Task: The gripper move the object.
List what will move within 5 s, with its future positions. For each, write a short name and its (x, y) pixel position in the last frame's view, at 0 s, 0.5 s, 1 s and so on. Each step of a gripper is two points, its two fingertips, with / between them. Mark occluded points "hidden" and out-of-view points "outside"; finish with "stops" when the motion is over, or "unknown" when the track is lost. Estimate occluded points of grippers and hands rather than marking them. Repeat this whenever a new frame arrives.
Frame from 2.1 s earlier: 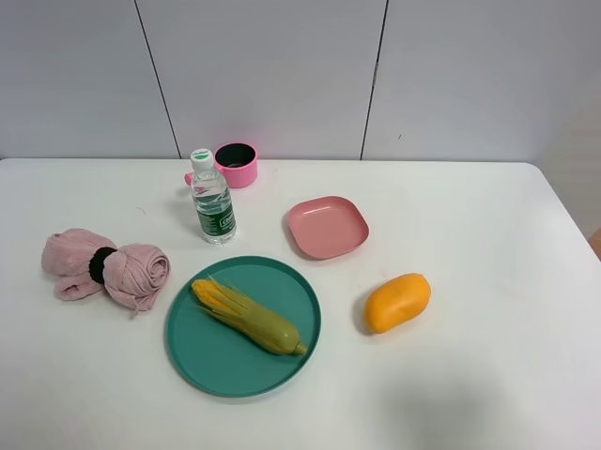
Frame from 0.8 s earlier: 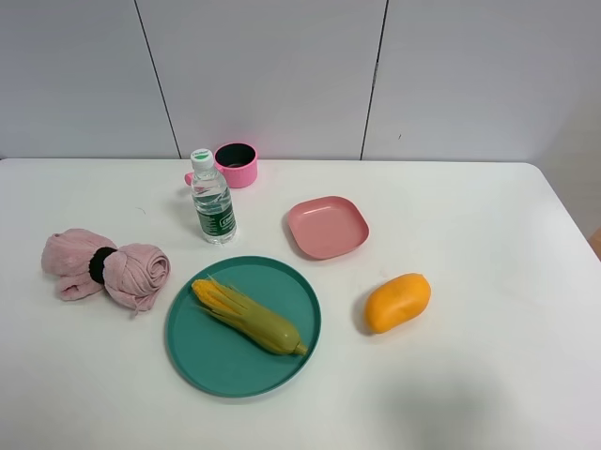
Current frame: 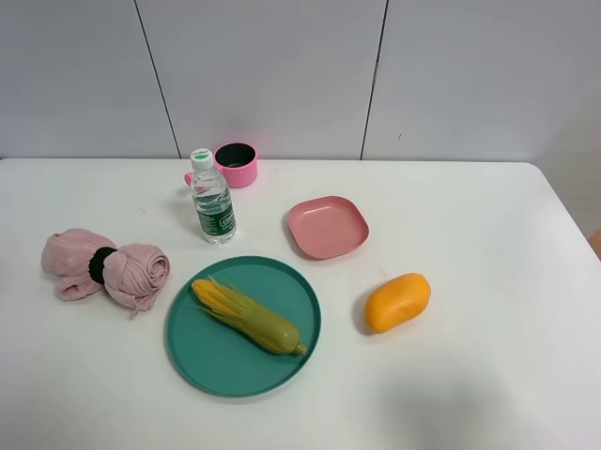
black robot gripper: outside (65, 207)/(36, 174) (83, 230)/(67, 203) (91, 238)/(81, 211) (95, 242)/(85, 215) (95, 255)/(87, 228) (95, 271)/(93, 239) (96, 283)/(100, 246) (96, 287)/(100, 250) (98, 288)/(101, 255) (100, 275)/(99, 251)

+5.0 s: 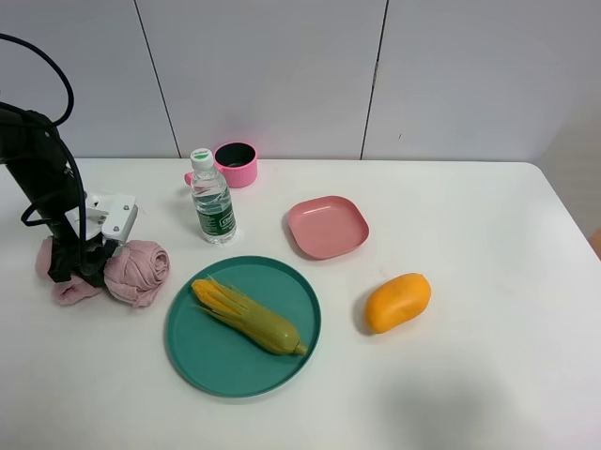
rolled pink towel with black band: (103, 270) (76, 142) (167, 92) (288, 165) (377, 208) (377, 145) (377, 123) (357, 174) (331, 199) (326, 206) (329, 210)
black robot gripper: (100, 285)/(100, 261) (94, 162)/(83, 134) (185, 118)/(175, 88) (302, 186)/(292, 159) (390, 236)/(379, 210) (389, 178)/(379, 151) (384, 159)/(376, 134) (356, 208)/(354, 184) (327, 227)/(330, 204) (326, 222)/(327, 199) (336, 207)/(334, 186)

